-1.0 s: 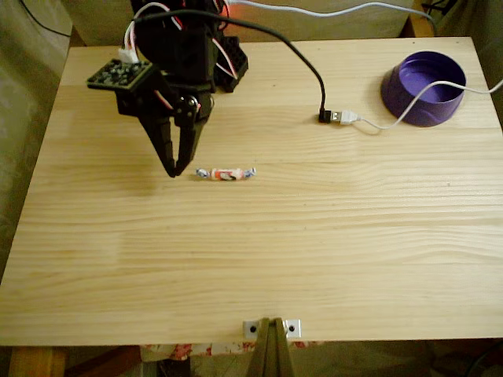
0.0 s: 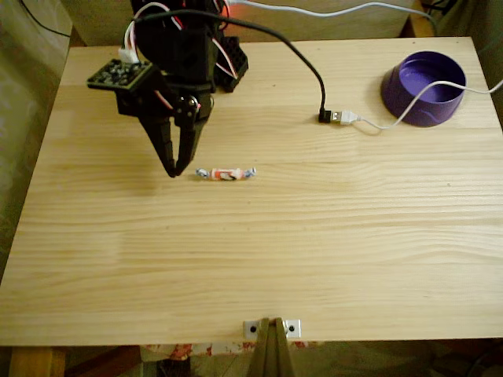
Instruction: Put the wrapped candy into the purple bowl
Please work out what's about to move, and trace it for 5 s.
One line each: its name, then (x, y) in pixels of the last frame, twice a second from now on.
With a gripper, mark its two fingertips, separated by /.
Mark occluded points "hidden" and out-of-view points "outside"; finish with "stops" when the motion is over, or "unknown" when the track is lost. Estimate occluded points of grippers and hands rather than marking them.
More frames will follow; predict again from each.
gripper: (188, 182)/(188, 182) (188, 182)/(188, 182) (188, 182)/(188, 182) (191, 182)/(190, 182) (186, 183)/(185, 184) (206, 171)/(203, 173) (225, 164)/(217, 179) (230, 161)/(228, 181) (219, 174)/(215, 195) (223, 177)/(219, 203) (224, 182)/(223, 193)

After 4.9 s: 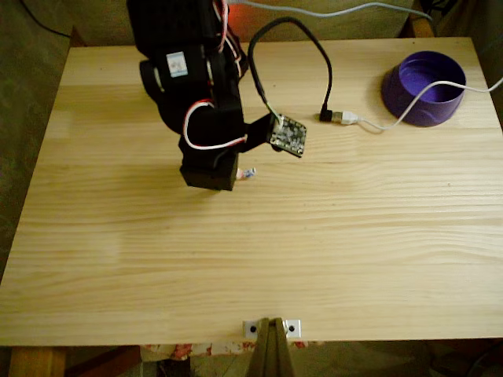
wrapped candy: (226, 174) (227, 180) (284, 174) (407, 107) (448, 73) (435, 62) (430, 79) (427, 89) stops
gripper: (224, 180)/(221, 201) (228, 179)/(225, 188) (289, 177)/(281, 185) (428, 105)/(420, 115) (477, 61)/(473, 71) (436, 65)/(435, 74) (434, 69)/(432, 87) (437, 100)/(437, 100) (341, 160)/(341, 160) (196, 195)/(196, 195) (172, 178)/(172, 178)

